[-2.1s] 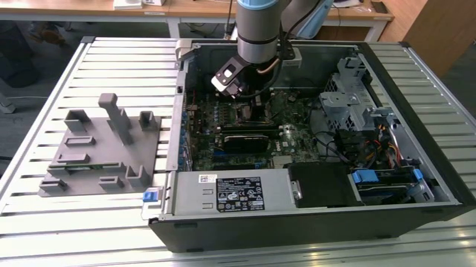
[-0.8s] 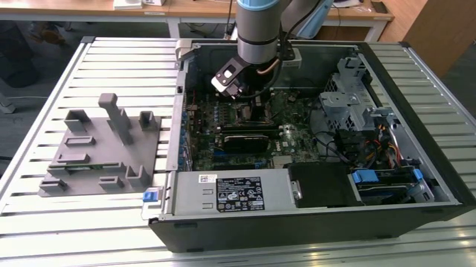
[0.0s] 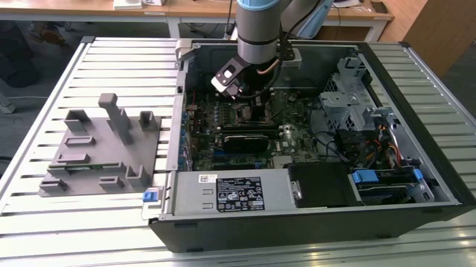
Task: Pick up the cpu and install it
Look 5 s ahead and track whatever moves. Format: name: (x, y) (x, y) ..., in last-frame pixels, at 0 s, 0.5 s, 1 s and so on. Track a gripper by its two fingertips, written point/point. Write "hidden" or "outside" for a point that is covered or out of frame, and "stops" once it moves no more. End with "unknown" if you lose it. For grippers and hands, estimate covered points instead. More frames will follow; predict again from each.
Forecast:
gripper: (253, 123)/(252, 108) (254, 121)/(252, 106) (254, 117)/(252, 108) (253, 113)/(253, 111) (253, 111)/(253, 110) (254, 109)/(254, 109) (254, 108)/(254, 108) (254, 106)/(254, 105) stops

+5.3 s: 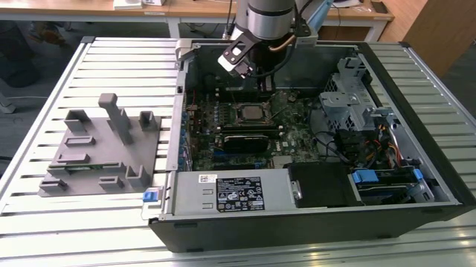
gripper: (260, 104)/(260, 103) (265, 102)/(265, 102) (267, 100)/(267, 100) (274, 100)/(274, 99) (278, 98)/(278, 98) (281, 97)/(280, 97) (284, 96)/(284, 96) (288, 96)/(288, 96) (291, 96)/(291, 96) (290, 99)/(290, 99) (289, 100)/(289, 100)

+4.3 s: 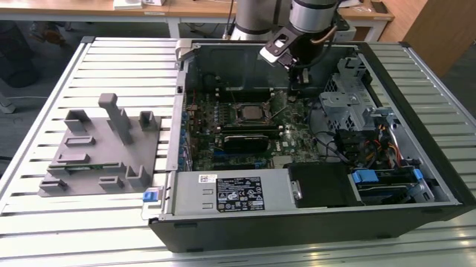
metal CPU socket lever: (277, 113) (277, 113) (276, 113) (276, 113) (270, 108) (267, 106) (266, 105) (266, 105) stops
gripper: (291, 98)/(291, 97) (290, 100)/(289, 100) (289, 100)/(289, 100) (287, 100)/(287, 99) (282, 99)/(282, 99) (280, 100)/(280, 100) (278, 101)/(278, 101) (276, 102)/(276, 102) (274, 103)/(273, 103) (272, 104)/(271, 104) (269, 105)/(269, 105)

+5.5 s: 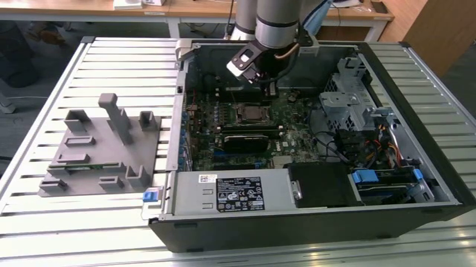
metal CPU socket lever: (261, 107) (259, 108) (257, 110) (254, 112) (252, 113) (251, 116) stops
gripper: (263, 107)/(263, 107) (256, 108)/(256, 108) (251, 108)/(251, 108) (246, 110)/(246, 109) (244, 111)/(244, 111) (244, 112)/(244, 112) (244, 113)/(244, 113) (244, 113)/(244, 113) (244, 113)/(244, 113) (245, 112)/(245, 112) (248, 112)/(248, 112)

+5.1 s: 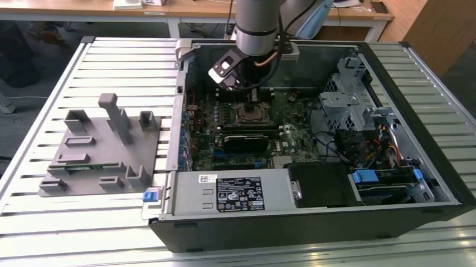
gripper: (248, 112)/(248, 112) (249, 112)/(249, 112) (249, 112)/(249, 112) (250, 112)/(250, 112) (250, 112)/(250, 112) (250, 111)/(250, 111) (250, 108)/(250, 108) (251, 104)/(251, 104) (252, 99)/(252, 99) (252, 94)/(252, 94) (253, 91)/(253, 90)

